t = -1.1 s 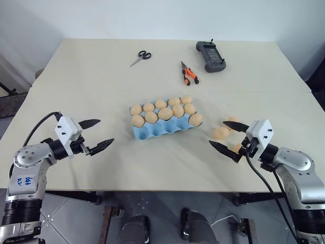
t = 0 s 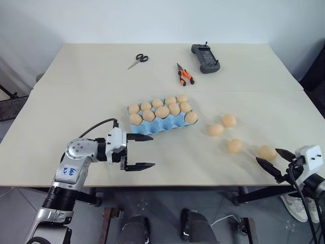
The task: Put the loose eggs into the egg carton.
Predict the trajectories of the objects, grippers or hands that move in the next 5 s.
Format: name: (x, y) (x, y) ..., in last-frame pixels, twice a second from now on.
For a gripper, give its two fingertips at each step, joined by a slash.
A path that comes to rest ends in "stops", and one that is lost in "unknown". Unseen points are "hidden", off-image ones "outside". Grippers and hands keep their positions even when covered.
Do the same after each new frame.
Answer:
brown egg: (267, 153) (267, 146) (205, 114) (176, 119) (179, 121) (176, 120) (176, 120) (173, 120) (170, 120) stops
brown egg: (235, 146) (234, 146) (234, 146) (231, 146) (234, 146) (232, 144) (228, 142) (207, 127) (173, 115) (167, 120) (158, 124)
brown egg: (215, 130) (215, 130) (214, 130) hidden (217, 129) (213, 128) (213, 128) (211, 127) hidden hidden (208, 127)
brown egg: (229, 120) (229, 120) hidden (228, 119) (229, 120) (227, 119) (226, 119) (222, 117) stops
left gripper: (153, 139)/(155, 164) (143, 136)/(148, 160) (121, 129)/(131, 149) (117, 128)/(129, 147) (131, 128)/(140, 149) (147, 131)/(154, 153) (143, 132)/(150, 153) (125, 126)/(136, 145) (117, 127)/(129, 144) (126, 126)/(137, 145) (136, 127)/(146, 146)
right gripper: (255, 157)/(275, 148) (256, 147)/(272, 143) (196, 118)/(209, 110) (168, 119)/(181, 106) (207, 132)/(224, 115) (236, 159)/(254, 145) (221, 149)/(237, 135) (198, 132)/(211, 119) (178, 123)/(191, 109) (203, 130)/(220, 117) (227, 139)/(247, 126)

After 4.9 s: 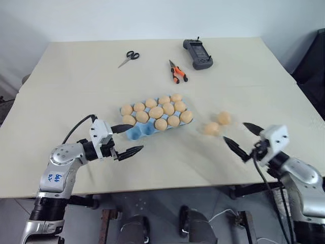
brown egg: (173, 121) (170, 120) (169, 120) (169, 120) hidden (168, 121) (166, 121) (165, 120) (167, 120) (160, 120) hidden
brown egg: (161, 125) (158, 124) (157, 124) (156, 124) (155, 124) (156, 125) (154, 125) (153, 124) (154, 125) (148, 125) hidden
brown egg: (212, 129) (206, 127) (203, 127) (186, 126) (154, 127) (143, 129) (141, 129) (140, 128) (141, 128) (134, 129) hidden
brown egg: (224, 118) (220, 117) (219, 117) (218, 116) (218, 116) (219, 117) (216, 116) (214, 115) (212, 118) (159, 111) (116, 124)
left gripper: (134, 126)/(144, 146) (135, 128)/(145, 147) (133, 129)/(143, 148) (121, 129)/(133, 147) (107, 130)/(122, 146) (119, 128)/(132, 145) (139, 127)/(148, 147) (138, 128)/(147, 147) (135, 127)/(146, 147) (92, 136)/(109, 149) (88, 137)/(106, 150)
right gripper: (223, 136)/(243, 123) (216, 136)/(232, 124) (201, 133)/(213, 122) (179, 129)/(189, 116) (148, 127)/(160, 109) (170, 130)/(183, 112) (215, 134)/(232, 120) (219, 123)/(236, 110) (204, 118)/(214, 112) (152, 115)/(159, 104) (109, 129)/(116, 114)

